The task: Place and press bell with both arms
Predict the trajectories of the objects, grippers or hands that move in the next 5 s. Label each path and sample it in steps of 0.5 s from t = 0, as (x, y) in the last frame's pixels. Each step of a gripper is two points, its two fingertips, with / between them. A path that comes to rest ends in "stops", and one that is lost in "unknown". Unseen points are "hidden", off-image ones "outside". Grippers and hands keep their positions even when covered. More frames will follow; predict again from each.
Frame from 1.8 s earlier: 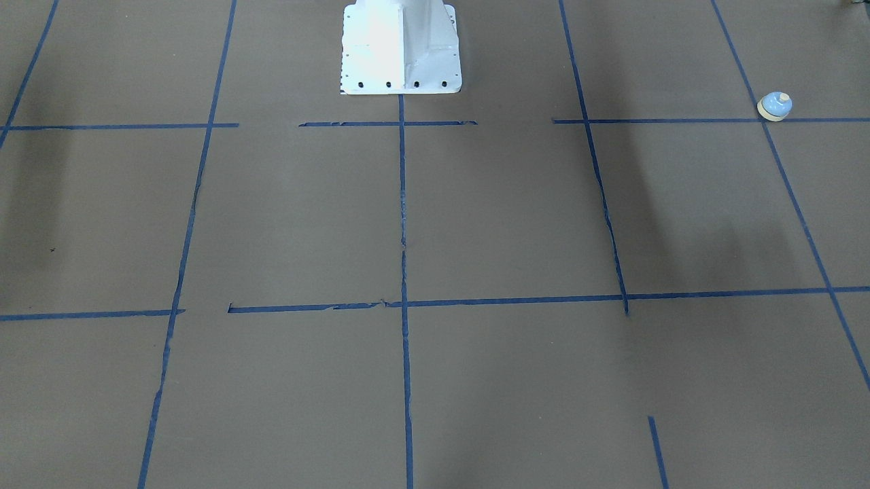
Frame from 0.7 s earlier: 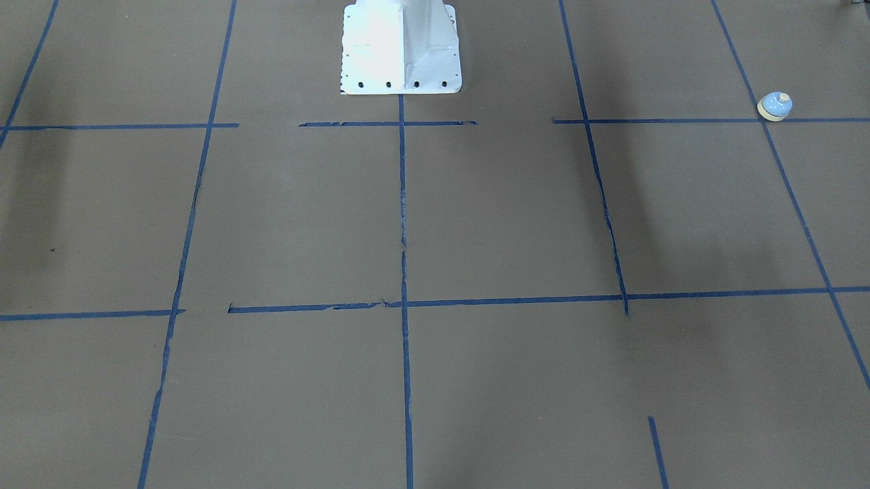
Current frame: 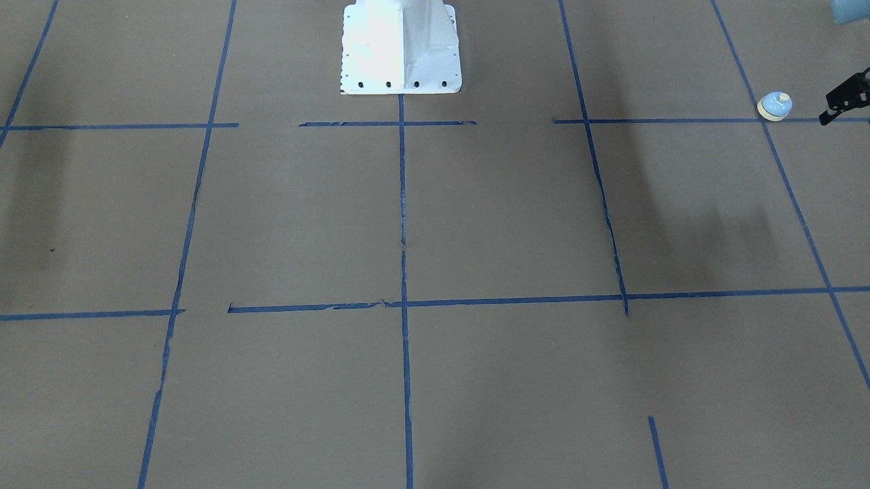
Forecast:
light blue call bell: (775, 106) (775, 106) (775, 106) (775, 106) (775, 106) (775, 106) (772, 107) (762, 118) (741, 144) (720, 171) (610, 216)
robot's left gripper: (855, 117)/(811, 115) (831, 108)/(790, 105) (799, 109)/(760, 105) (793, 107)/(754, 103) (793, 107)/(755, 103) (794, 106)/(756, 102) (788, 106)/(759, 104) (778, 112)/(749, 107) (768, 130)/(738, 125) (731, 172)/(698, 168) (636, 210)/(600, 208)

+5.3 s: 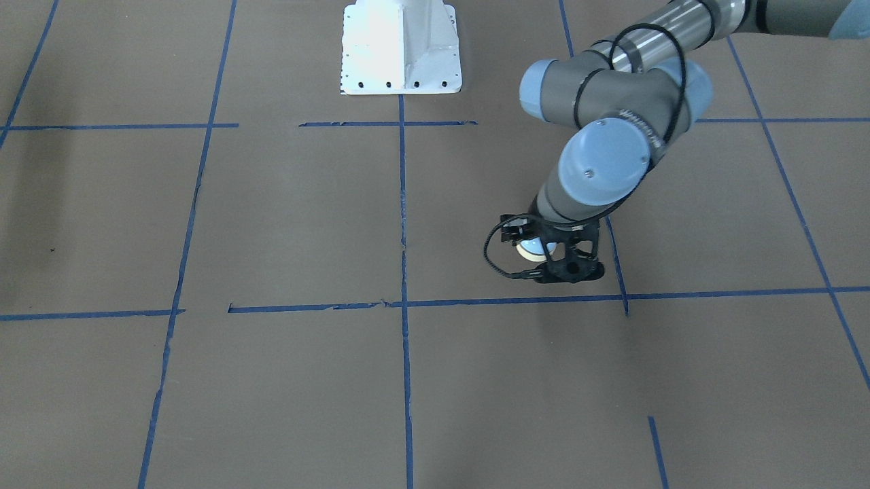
light blue call bell: (536, 246) (478, 257) (420, 268) (413, 264) (406, 259) stops
robot's left gripper: (554, 237)/(517, 239) (466, 259)/(430, 264) (436, 256)/(402, 261) (427, 252)/(394, 256) (425, 250)/(381, 256) (433, 260)/(383, 264) (532, 269)/(479, 268) (674, 237)/(621, 233) (802, 208)/(748, 204) (846, 193)/(793, 189) outside/(821, 186)
robot's right gripper: outside outside outside outside outside outside outside outside outside (153, 228)/(93, 244) (303, 208)/(255, 219)

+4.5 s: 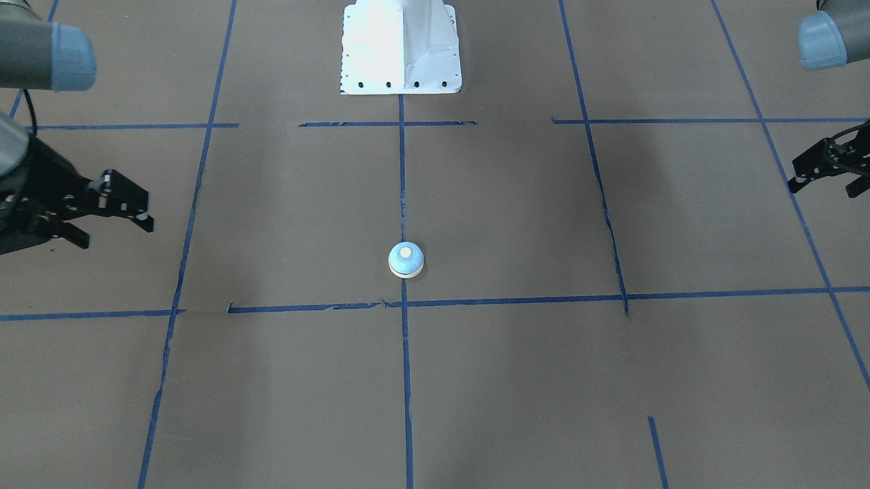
robot's left gripper: (846, 193)/(793, 189) outside/(821, 186) outside/(839, 184) outside/(839, 184) outside/(839, 183) outside/(839, 184) outside/(839, 184) outside/(840, 184) outside/(839, 178) outside/(859, 169) outside
robot's right gripper: (153, 228)/(93, 244) (303, 208)/(255, 219) (380, 212)/(370, 213) (407, 239)/(407, 239) (405, 246)/(405, 246) (407, 247)/(407, 247) (415, 246)/(414, 246) (382, 277)/(354, 279) (213, 318)/(152, 331) (1, 277)/outside outside

